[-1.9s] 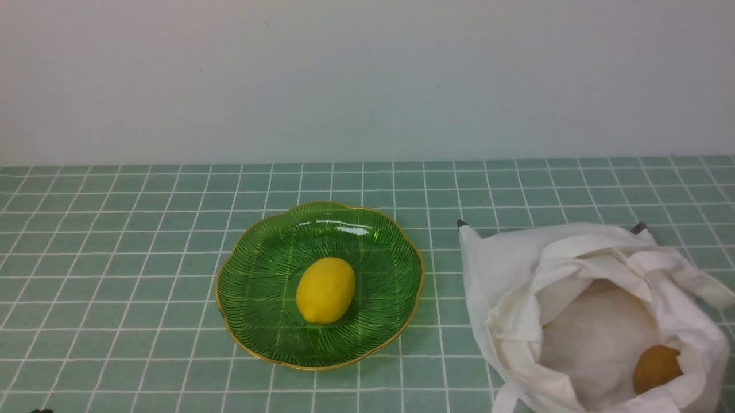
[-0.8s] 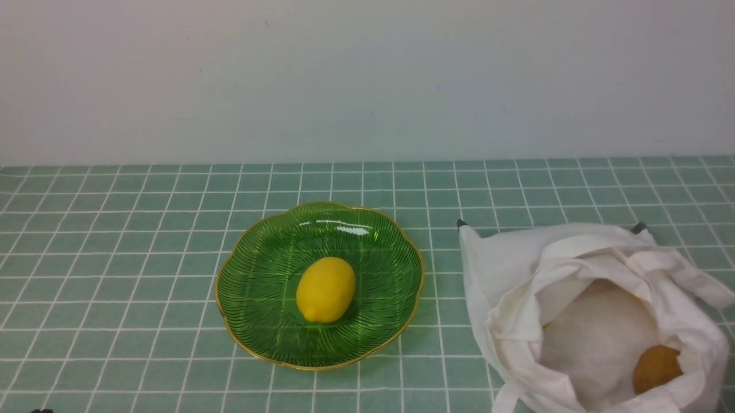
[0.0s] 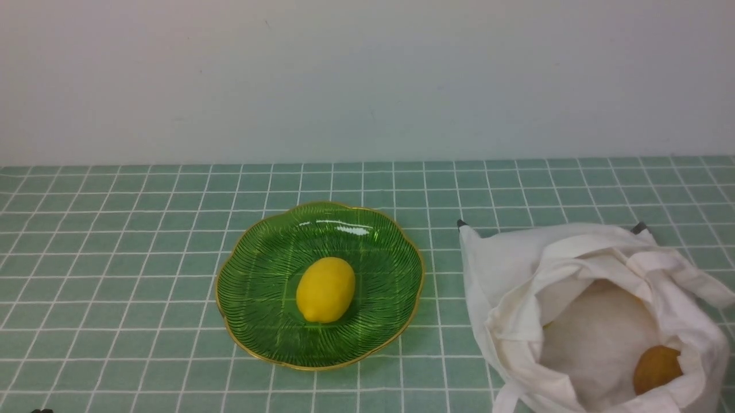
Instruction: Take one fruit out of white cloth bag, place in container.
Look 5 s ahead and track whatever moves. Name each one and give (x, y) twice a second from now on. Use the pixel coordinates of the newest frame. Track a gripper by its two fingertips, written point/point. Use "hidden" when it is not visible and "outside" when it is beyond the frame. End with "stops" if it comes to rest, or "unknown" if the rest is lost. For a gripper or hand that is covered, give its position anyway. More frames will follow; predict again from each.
brown kiwi: (658, 371) (658, 371) (658, 371) (659, 371) (661, 369) (671, 367) (661, 343) (598, 277) (536, 211) (530, 202) (425, 187)
white cloth bag: (595, 321) (595, 321) (595, 321) (596, 323) (599, 326) (605, 326) (599, 326) (568, 330) (537, 334) (531, 342) (531, 344)
yellow banana: hidden hidden hidden hidden hidden hidden hidden hidden (534, 350) (534, 369) (534, 374)
robot's right gripper: outside outside (660, 315)/(660, 315) (646, 353)/(646, 353) (699, 390)/(701, 390) (650, 364)/(707, 358) (663, 394)/(712, 386) (626, 322)/(674, 313) (491, 241)/(533, 229) (548, 276)/(592, 258) (385, 215)/(421, 206)

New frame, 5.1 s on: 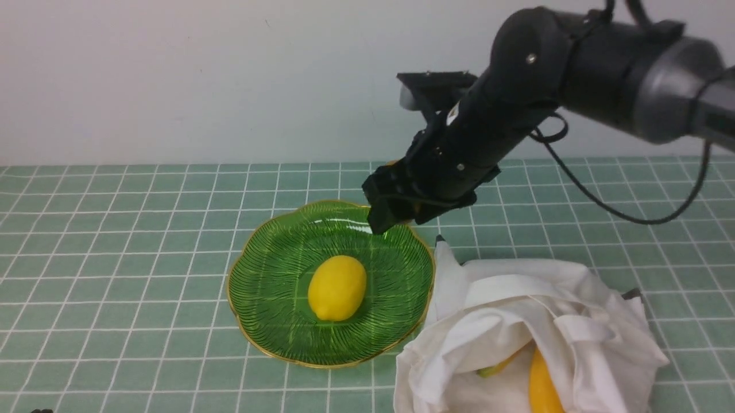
brown kiwi: (399, 182) (395, 223) (391, 254) stops
white cloth bag: (531, 344) (531, 344) (531, 344) (531, 344) (538, 340) (560, 320) stops
yellow banana: (534, 374) (534, 374) (534, 374) (534, 375) (545, 370) (591, 334) stops
robot's right gripper: (377, 224)/(412, 216) (370, 254)/(411, 242) (400, 181)/(432, 168) (511, 316)/(511, 315) (564, 376)/(564, 376) (596, 285)/(596, 284) (614, 284)/(614, 284) outside outside outside outside

